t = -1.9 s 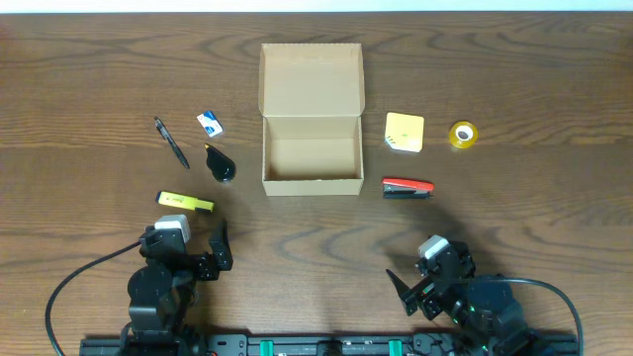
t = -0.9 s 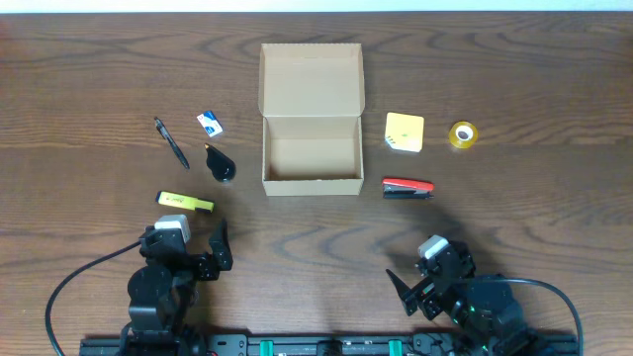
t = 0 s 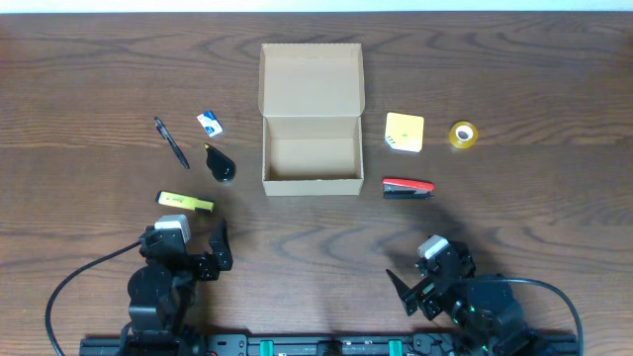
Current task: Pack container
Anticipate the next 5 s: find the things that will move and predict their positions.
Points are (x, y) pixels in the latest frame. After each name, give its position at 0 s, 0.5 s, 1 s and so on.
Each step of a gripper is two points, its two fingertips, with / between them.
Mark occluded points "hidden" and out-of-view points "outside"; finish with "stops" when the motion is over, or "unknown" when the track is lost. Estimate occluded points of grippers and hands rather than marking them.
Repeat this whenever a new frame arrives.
yellow sticky note pad: (404, 132) (404, 132) (404, 132) (404, 132) (404, 132) (404, 132) (404, 132) (404, 132) (404, 132) (407, 125) (416, 97)
robot's right gripper: (389, 272)/(429, 240) (382, 254)/(420, 232) (385, 241)/(412, 233) (374, 210)/(416, 205) (376, 148)/(424, 157) (392, 133)/(437, 143) (387, 133)/(431, 137) (383, 131)/(425, 133) (386, 132)/(421, 133) (387, 133)/(421, 135) (392, 92)/(429, 97)

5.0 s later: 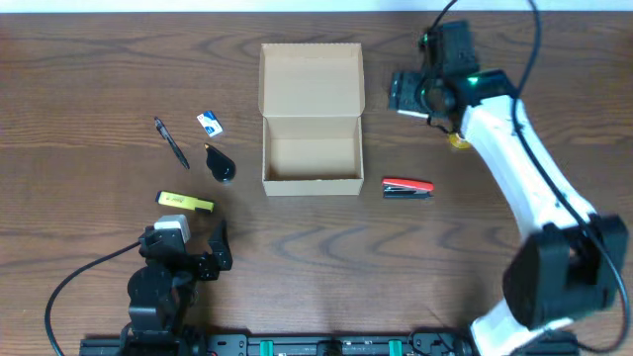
yellow sticky note pad: (416, 97) hidden hidden hidden hidden hidden (296, 170) stops
robot's right gripper: (392, 92)/(429, 97) (287, 131)/(326, 129) (276, 152)/(314, 151) (274, 157)/(312, 155) (273, 158)/(313, 157) (271, 160)/(316, 159) (290, 120)/(342, 122) (364, 144)/(414, 114) (409, 178)/(443, 136) (407, 209)/(421, 169) (407, 210)/(420, 173)

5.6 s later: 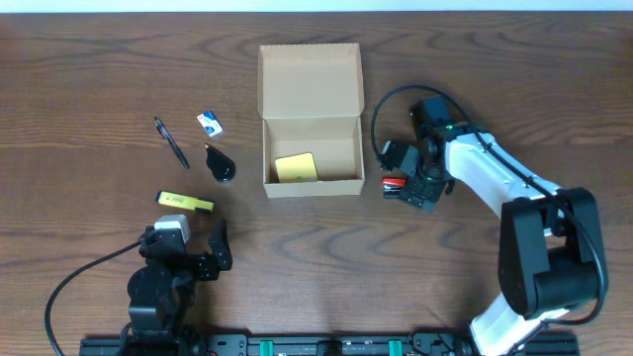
red and black stapler: (408, 188) (407, 187) (407, 187) (409, 182) (411, 136) (411, 73) hidden hidden (311, 130) hidden hidden
robot's right gripper: (414, 203)/(430, 167) (404, 209)/(419, 175) (405, 198)/(411, 184) (405, 194)/(411, 184) (410, 141)/(420, 135) (361, 93)/(368, 82) (319, 110)/(320, 96) (299, 134)/(299, 121) (303, 144)/(302, 131) (309, 143)/(308, 131) (309, 148)/(308, 136)

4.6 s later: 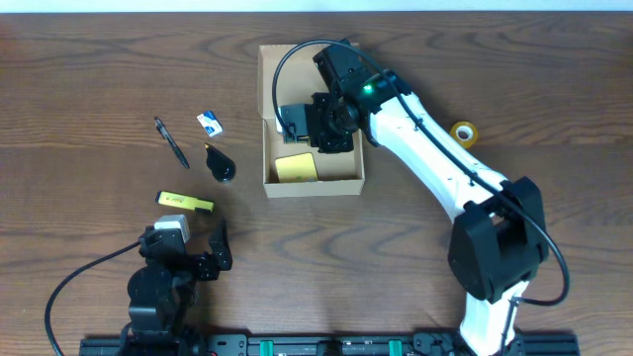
robot's right gripper: (310, 143)/(309, 130) (308, 146)/(306, 134) (299, 146)/(297, 134) (293, 151)/(291, 140) (294, 167)/(290, 125) (293, 167)/(291, 124) (283, 142)/(290, 91) (285, 83)/(324, 67) (322, 117)/(322, 117) (287, 126)/(287, 126) (285, 133)/(285, 133)

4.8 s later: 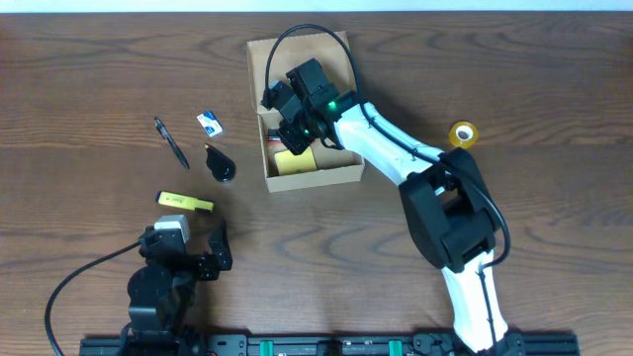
robot's right gripper: (283, 135)/(283, 135) (281, 145)/(281, 145) (273, 154)/(273, 154) (288, 97)/(288, 97) (395, 129)/(395, 129) (443, 129)/(462, 135) (435, 117)/(486, 137) (437, 140)/(485, 157) (430, 146)/(477, 165) (443, 151)/(491, 169) (472, 125)/(520, 138)

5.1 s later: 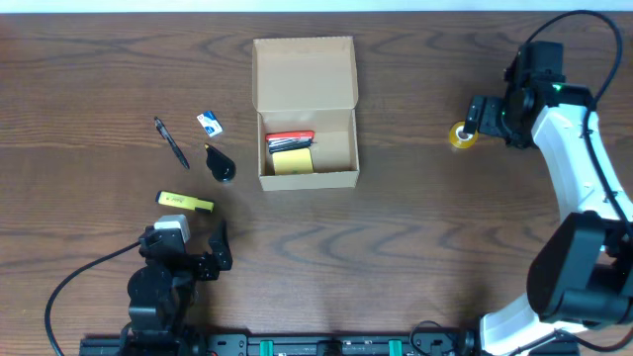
yellow tape roll: (463, 134) (463, 134) (463, 134) (463, 135) (463, 136) (462, 122) (451, 66) hidden (301, 128) (314, 149) (331, 155)
robot's right gripper: (472, 121)/(520, 133) (453, 129)/(496, 138) (445, 131)/(485, 139) (448, 130)/(482, 138) (453, 135)/(478, 142) (451, 130)/(472, 136) (412, 43)/(435, 46) (306, 67)/(329, 60) (285, 130)/(310, 130) (305, 162)/(331, 165) (325, 150)/(351, 154)

